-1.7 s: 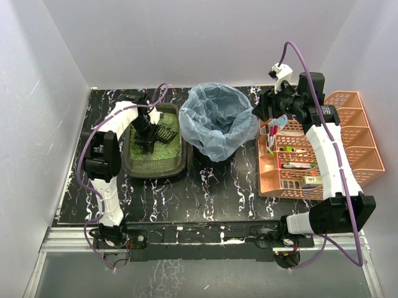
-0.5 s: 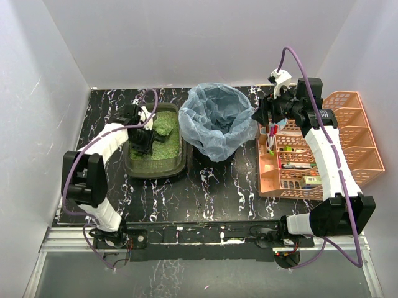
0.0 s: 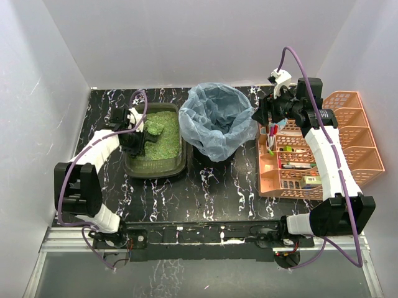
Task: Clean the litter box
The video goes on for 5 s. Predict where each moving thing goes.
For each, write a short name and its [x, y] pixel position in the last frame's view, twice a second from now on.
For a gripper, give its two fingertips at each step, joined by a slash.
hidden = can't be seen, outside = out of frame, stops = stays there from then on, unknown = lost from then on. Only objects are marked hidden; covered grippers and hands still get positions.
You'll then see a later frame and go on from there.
black slotted litter scoop: [150, 133] [150, 136] [152, 137] [151, 138] [149, 138] [150, 139] [150, 140] [150, 140] [148, 135] [144, 120] [148, 105]
small green litter clump: [155, 128] [157, 131] [159, 133] [158, 134] [157, 135] [157, 136] [158, 137] [158, 138] [156, 131] [153, 114] [158, 99]
robot's left gripper: [141, 155]/[145, 155] [141, 156]/[145, 157] [140, 158]/[144, 158] [140, 158]/[144, 159] [140, 159]/[144, 160] [139, 159]/[143, 160] [141, 160]/[145, 161] [140, 161]/[144, 162] [137, 159]/[141, 160] [132, 139]/[136, 140] [137, 128]/[141, 129]

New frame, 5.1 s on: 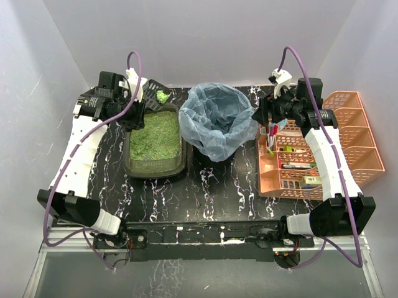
black slotted litter scoop: [151, 102] [183, 103] [206, 100] [213, 97] [212, 94] [209, 91] [196, 91] [159, 98] [145, 132] [147, 139] [149, 147]
small green litter clump: [162, 96] [193, 98] [215, 98] [221, 97] [219, 95] hidden hidden hidden hidden hidden hidden
robot's left gripper: [140, 124]/[145, 126] [161, 118]/[165, 120] [184, 115]/[187, 119] [186, 105]/[187, 109] [186, 94]/[186, 98] [184, 93]/[185, 97] [171, 108]/[174, 113] [143, 124]/[147, 126] [140, 157]/[144, 157] [150, 161]/[154, 160] [151, 166]/[154, 164]
robot's right gripper: [253, 116]/[265, 109] [257, 120]/[271, 113] [262, 120]/[276, 113] [262, 120]/[276, 113] [262, 120]/[276, 113] [262, 120]/[276, 113] [261, 120]/[275, 113] [260, 114]/[274, 107] [258, 115]/[271, 108] stops

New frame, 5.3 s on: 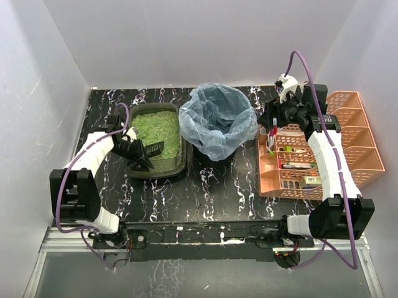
black slotted litter scoop: [149, 153] [147, 151] [147, 145] [147, 139] [147, 137] [148, 136] [148, 135] [150, 137] [148, 137] [146, 138] [147, 140]
robot's left gripper: [150, 170]/[153, 168] [147, 167]/[151, 164] [146, 160]/[149, 158] [144, 154]/[147, 152] [144, 151]/[147, 150] [141, 152]/[145, 152] [139, 158]/[142, 158] [141, 157]/[144, 158] [138, 157]/[141, 158] [137, 159]/[141, 160] [139, 162]/[142, 163]

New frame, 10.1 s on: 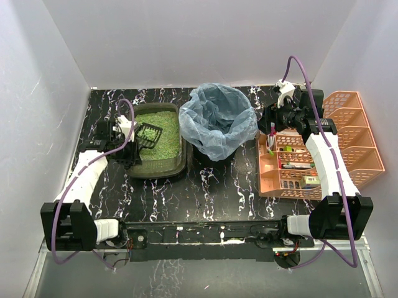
black slotted litter scoop: [145, 140] [142, 130] [141, 118] [148, 103] [177, 92] [204, 99] [208, 95] [211, 92] [213, 88] [207, 85] [182, 90]
large green litter clump: [149, 133] [144, 123] [144, 110] [152, 95] [181, 84] [212, 97] [216, 97] [216, 95] hidden hidden hidden
robot's left gripper: [138, 162]/[142, 163] [134, 153]/[138, 153] [131, 141]/[136, 142] [140, 127]/[144, 128] [165, 115]/[169, 117] [182, 116]/[186, 119] [184, 107]/[186, 111] [183, 92]/[184, 97] [187, 88]/[187, 91] [183, 85]/[184, 89] [156, 106]/[160, 110]
robot's right gripper: [256, 125]/[268, 118] [256, 124]/[268, 118] [256, 124]/[268, 118] [256, 124]/[269, 118] [258, 124]/[271, 117] [260, 123]/[273, 116] [260, 123]/[274, 116] [260, 123]/[274, 116] [259, 123]/[273, 117] [259, 124]/[273, 117] [263, 102]/[277, 93]

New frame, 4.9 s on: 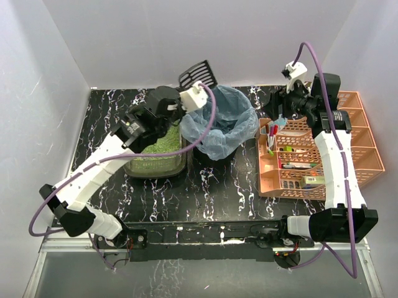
black slotted litter scoop: [192, 83] [145, 114] [146, 135] [146, 140] [144, 150] [143, 145] [144, 143] [143, 137] [143, 134] [143, 131] [144, 129]
robot's left gripper: [167, 99]/[170, 104] [132, 136]/[137, 138] [147, 157]/[151, 155] [155, 157]/[158, 154] [155, 166]/[157, 162] [154, 160]/[156, 156] [154, 158]/[156, 155] [150, 150]/[152, 147] [149, 149]/[152, 146] [145, 148]/[148, 146] [141, 144]/[144, 143]
robot's right gripper: [262, 107]/[277, 99] [261, 98]/[276, 89] [259, 103]/[273, 95] [258, 109]/[272, 101] [258, 110]/[271, 102] [257, 115]/[270, 108] [257, 116]/[270, 109] [256, 118]/[270, 111] stops

